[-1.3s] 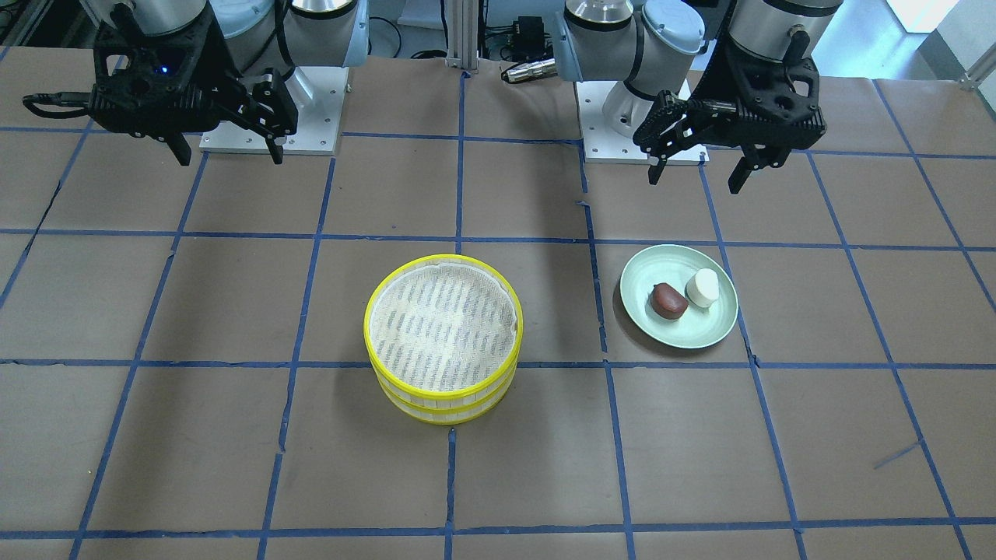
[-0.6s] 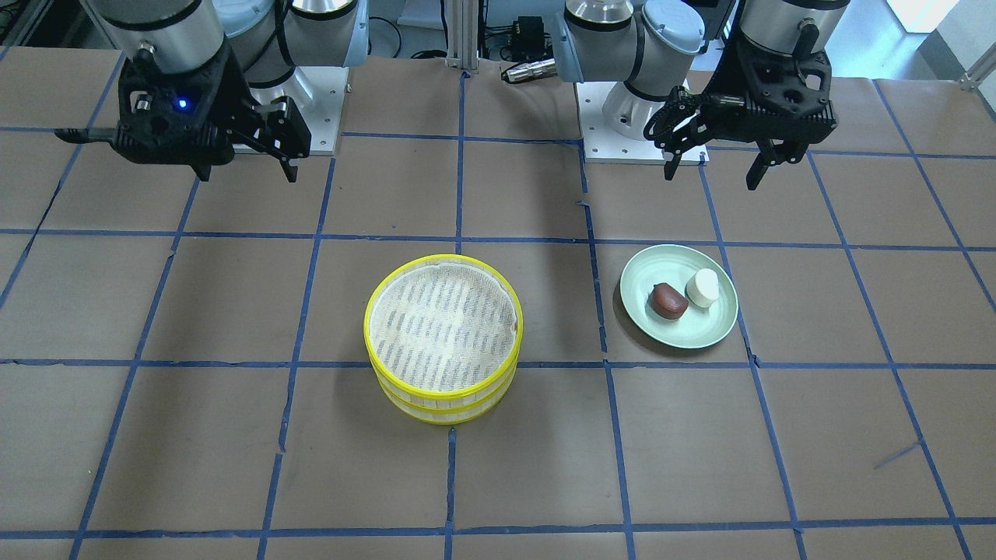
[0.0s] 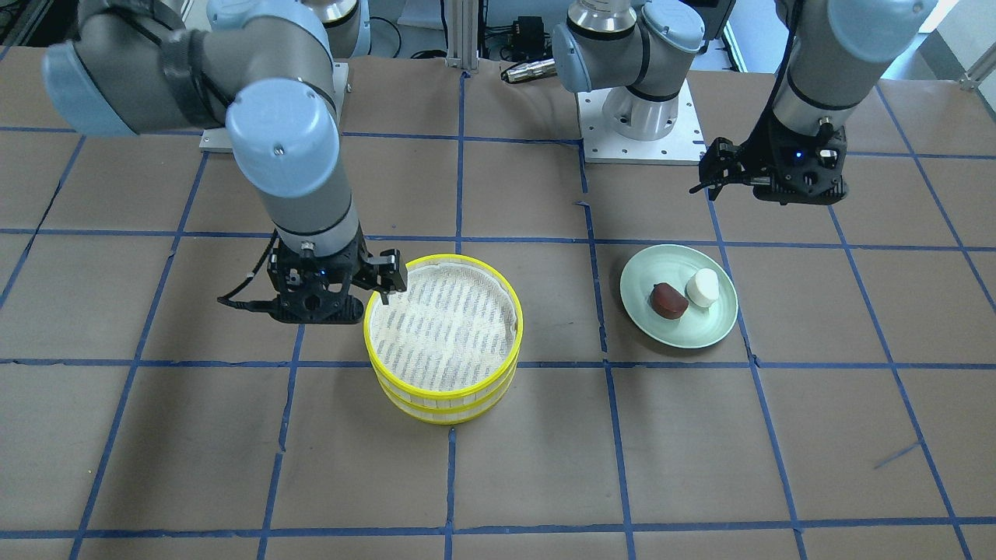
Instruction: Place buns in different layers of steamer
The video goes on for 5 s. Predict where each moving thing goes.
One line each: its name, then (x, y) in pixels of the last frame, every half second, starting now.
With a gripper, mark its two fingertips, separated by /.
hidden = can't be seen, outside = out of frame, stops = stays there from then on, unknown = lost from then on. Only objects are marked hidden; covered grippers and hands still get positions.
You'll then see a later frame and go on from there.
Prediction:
yellow-rimmed steamer layer with cloth liner: (444, 331) (433, 329) (422, 327) (395, 316) (272, 252) (195, 212) (179, 202) (175, 198) (186, 202) (233, 240) (316, 290)
white bun: (703, 286) (703, 286) (703, 286) (703, 286) (703, 286) (665, 296) (575, 317) (501, 351) (457, 381) (444, 395) hidden
robot's left gripper: (776, 201)/(712, 197) (764, 243)/(709, 241) (748, 270)/(697, 267) (733, 279)/(688, 275) (710, 278)/(695, 277) (709, 291)/(705, 291) (593, 300)/(588, 299) (482, 331)/(478, 332) (487, 333)/(449, 334) (628, 327)/(570, 328) (705, 301)/(653, 302)
robot's right gripper: (381, 295)/(314, 294) (388, 327)/(332, 325) (369, 329)/(353, 328) (316, 310)/(310, 310) (146, 243)/(139, 243) (83, 192)/(75, 191) (80, 184)/(72, 183) (79, 181)/(71, 180) (86, 181)/(78, 180) (133, 218)/(125, 217) (277, 291)/(271, 291)

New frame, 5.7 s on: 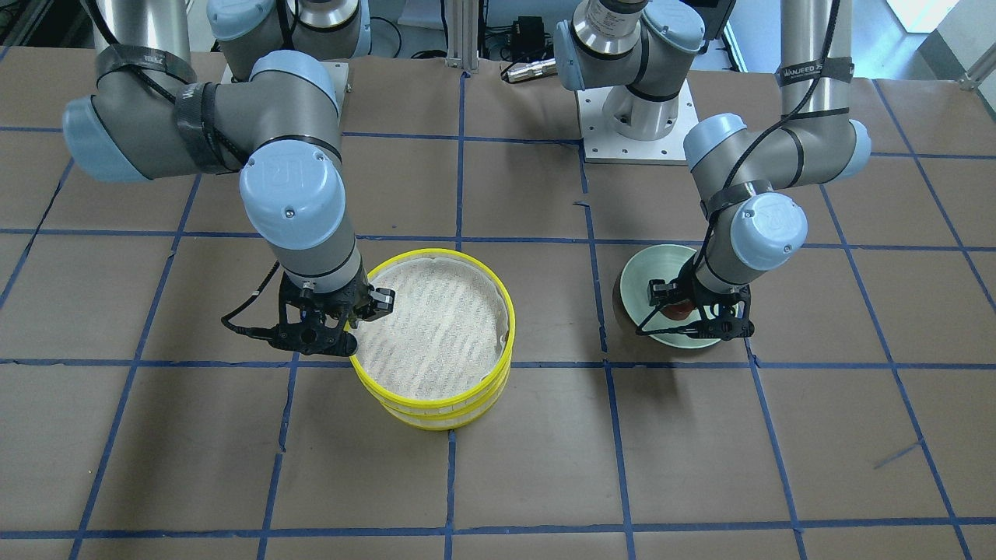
brown bun: (675, 306) (657, 300) (639, 294) (618, 290) (571, 292) (548, 292) (525, 292) (496, 305) (489, 331) (472, 338) (454, 345)
robot's left gripper: (696, 303)/(654, 304) (685, 323)/(675, 324) (670, 298)/(660, 298) (619, 283)/(608, 283) (572, 288)/(564, 288) (547, 287)/(539, 288) (523, 289)/(515, 289) (479, 308)/(460, 309) (500, 303)/(438, 307) (516, 307)/(452, 309) (634, 258)/(565, 257)
robot's right gripper: (353, 319)/(347, 318) (356, 329)/(351, 328) (362, 329)/(357, 328) (366, 325)/(360, 325) (364, 323)/(359, 323) (364, 321)/(358, 320) (383, 324)/(331, 318) (313, 299)/(240, 294) (265, 197)/(179, 197) (274, 188)/(190, 192) (280, 194)/(197, 199)

